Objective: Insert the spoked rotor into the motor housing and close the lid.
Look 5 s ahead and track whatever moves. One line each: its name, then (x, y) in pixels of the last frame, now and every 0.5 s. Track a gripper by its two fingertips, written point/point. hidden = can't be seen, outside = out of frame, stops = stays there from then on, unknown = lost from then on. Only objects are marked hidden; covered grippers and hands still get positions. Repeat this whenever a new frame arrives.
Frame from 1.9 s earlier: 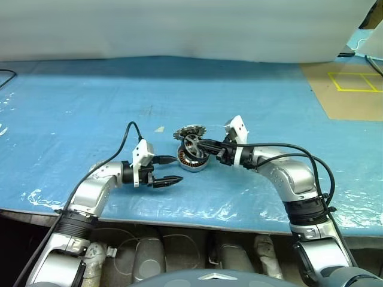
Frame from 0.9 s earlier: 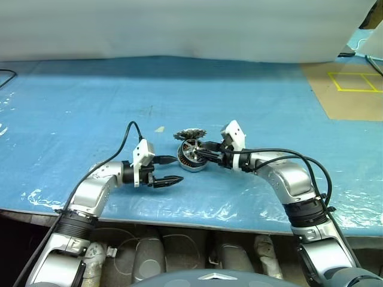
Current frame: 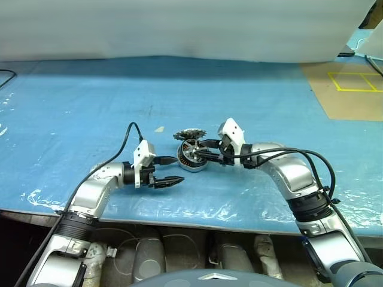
left gripper: (178, 160)/(185, 178) (179, 158)/(186, 177) (180, 158)/(186, 176) (179, 158)/(185, 176) (179, 158)/(186, 177) (179, 158)/(186, 177) (180, 158)/(187, 176) (180, 155)/(186, 173) (166, 138)/(174, 154) (163, 96)/(173, 103) (207, 119)/(211, 121)
right gripper: (200, 142)/(194, 152) (197, 145)/(194, 151) (197, 144)/(195, 149) (198, 143)/(196, 148) (199, 141)/(195, 149) (198, 139)/(192, 150) (198, 134)/(193, 145) (192, 147)/(189, 149) (193, 146)/(190, 148) (209, 141)/(206, 142) (241, 142)/(239, 143)

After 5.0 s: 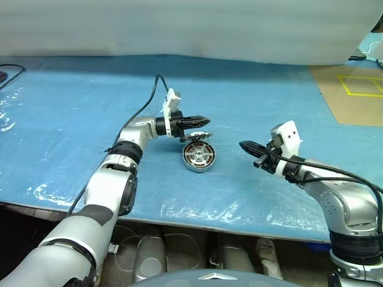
round silver lid: (196, 136) (200, 154) (198, 153) (195, 152) (195, 153) (194, 153) (194, 153) (193, 152) (198, 150) stops
left gripper: (207, 119)/(211, 121) (213, 155)/(215, 158) (212, 155)/(215, 157) (199, 128)/(203, 130) (166, 149)/(169, 151) (167, 149)/(169, 151) (168, 149)/(170, 151) (169, 148)/(171, 150) stops
right gripper: (241, 142)/(239, 143) (246, 136)/(244, 138) (235, 135)/(233, 137) (222, 130)/(217, 136) (197, 132)/(185, 154) (196, 135)/(185, 157) (195, 137)/(186, 160) (193, 141)/(186, 158) (199, 138)/(191, 154) stops

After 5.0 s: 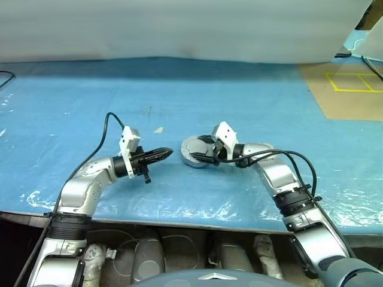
left gripper: (171, 149)/(174, 151) (173, 148)/(175, 150) (174, 146)/(176, 148) (179, 147)/(181, 149) (183, 148)/(185, 149) (186, 145)/(187, 147) (194, 144)/(196, 146) (191, 146)/(193, 148) (190, 145)/(192, 147) stops
right gripper: (197, 138)/(190, 154) (197, 136)/(189, 151) (196, 136)/(187, 150) (199, 137)/(189, 151) (202, 137)/(192, 151) (205, 138)/(195, 152) (205, 138)/(195, 152) (205, 138)/(194, 152) (206, 137)/(194, 154) (211, 139)/(197, 154) (218, 144)/(204, 154)

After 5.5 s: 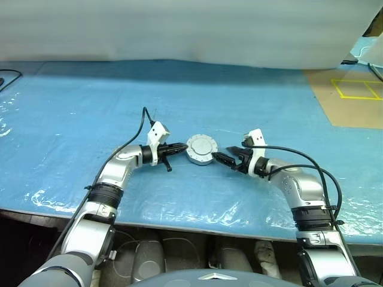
round silver motor housing: (202, 151) (196, 150) (197, 151) (199, 148) (199, 139) (190, 114) (186, 106) (182, 109) (183, 116) stops
round silver lid: (202, 147) (196, 146) (197, 147) (199, 145) (198, 136) (189, 111) (186, 102) (181, 106) (183, 113) stops
left gripper: (186, 145)/(188, 146) (181, 143)/(183, 145) (184, 143)/(186, 145) (187, 145)/(189, 147) (173, 135)/(174, 137) (153, 124)/(152, 126) (157, 120)/(160, 130) (179, 102)/(179, 118) (190, 103)/(188, 116) (188, 103)/(187, 117) (185, 102)/(184, 116)
right gripper: (226, 148)/(211, 154) (214, 150)/(203, 152) (205, 154)/(192, 149) (204, 154)/(199, 145) (203, 144)/(200, 133) (194, 120)/(193, 107) (191, 111)/(190, 97) (188, 114)/(186, 100) (189, 121)/(187, 108) stops

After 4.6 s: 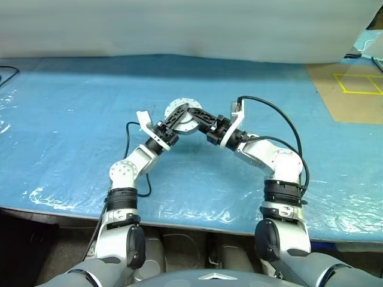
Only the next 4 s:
round silver motor housing: (184, 117) (181, 116) (181, 116) (178, 114) (160, 114) (132, 123) (120, 119) (114, 120) (115, 120)
round silver lid: (184, 115) (181, 114) (181, 113) (178, 111) (160, 111) (132, 121) (120, 116) (113, 117) (114, 117)
left gripper: (188, 103)/(187, 117) (184, 101)/(183, 115) (182, 101)/(181, 114) (179, 99)/(178, 113) (160, 100)/(161, 113) (132, 111)/(133, 123) (118, 106)/(121, 119) (101, 99)/(105, 113) (83, 69)/(84, 85)
right gripper: (189, 122)/(187, 109) (186, 121)/(184, 108) (186, 121)/(184, 108) (188, 120)/(184, 105) (190, 117)/(185, 104) (191, 116)/(187, 109) (190, 116)/(187, 111) (189, 116)/(186, 113) (202, 109)/(200, 105)

